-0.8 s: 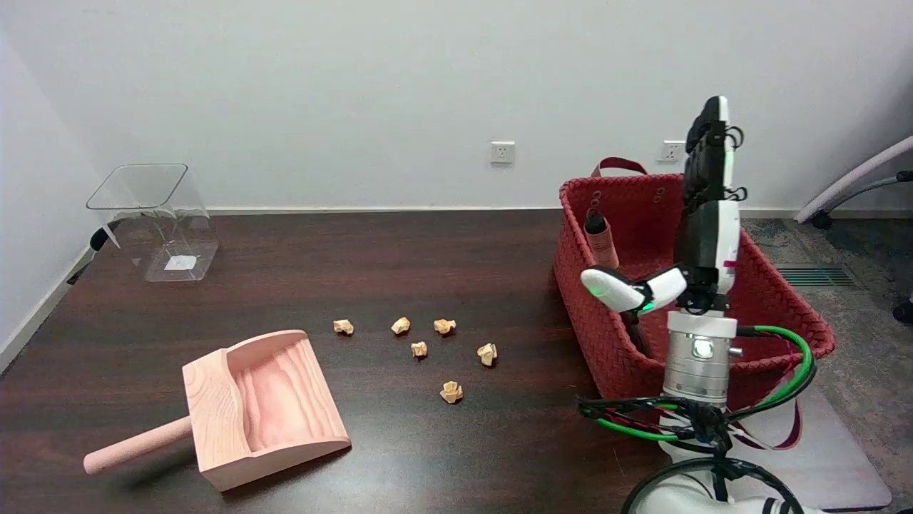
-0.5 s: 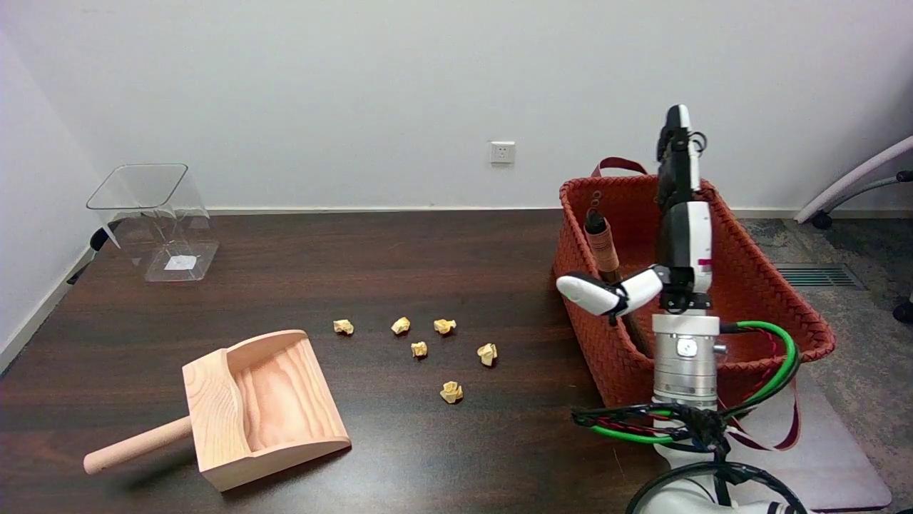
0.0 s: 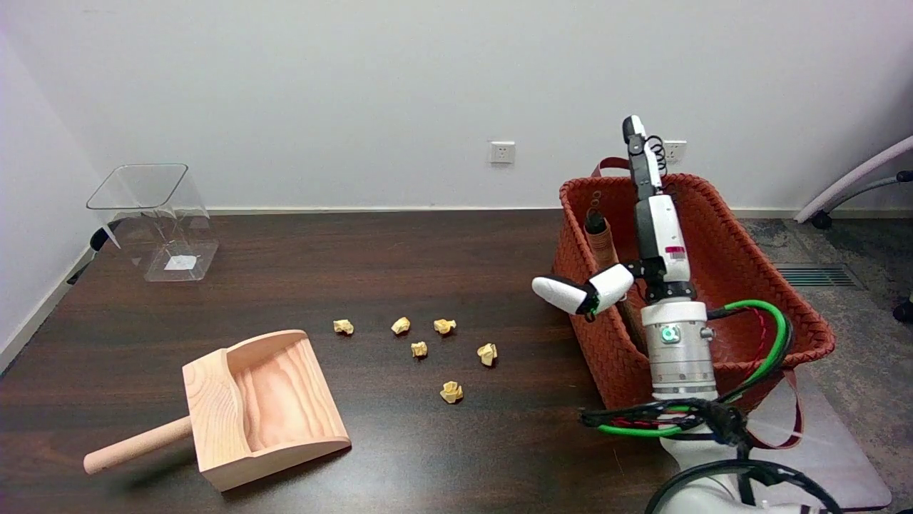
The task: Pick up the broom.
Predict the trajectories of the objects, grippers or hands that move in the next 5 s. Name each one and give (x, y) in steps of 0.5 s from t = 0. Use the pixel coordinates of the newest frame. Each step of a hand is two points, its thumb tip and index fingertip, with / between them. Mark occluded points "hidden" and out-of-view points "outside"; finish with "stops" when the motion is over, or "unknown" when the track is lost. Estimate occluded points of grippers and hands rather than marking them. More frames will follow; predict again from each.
small broom with wooden handle: (618, 290) (618, 290) (618, 290) (618, 290) (618, 290) (620, 292) (622, 295) (625, 298) (626, 301) stops
white five-fingered robot hand: (535, 284)/(632, 119) (535, 290)/(617, 147) (535, 293)/(601, 174) (533, 288)/(584, 192) (531, 282)/(567, 210) (531, 278)/(571, 202) (532, 273)/(581, 186) (532, 268)/(591, 170) (532, 287)/(584, 195) (531, 301)/(576, 218) (529, 300)/(567, 226)

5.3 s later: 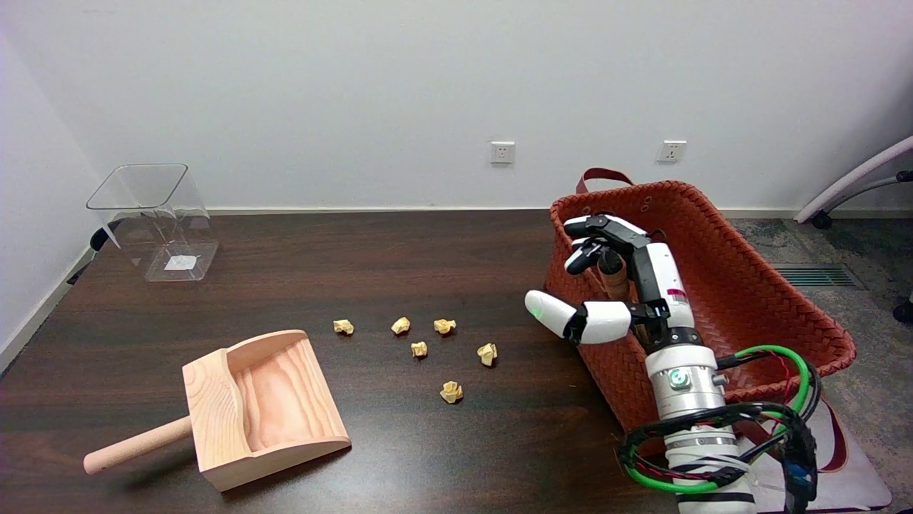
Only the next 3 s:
small broom with wooden handle: (628, 307) (632, 307) (634, 298) (636, 289) (634, 251) (616, 192) (575, 155)
white five-fingered robot hand: (529, 297)/(565, 227) (545, 267)/(586, 261) (557, 252)/(589, 251) (570, 236)/(592, 241) (573, 203)/(592, 208) (552, 149)/(572, 152) (504, 115)/(526, 118)

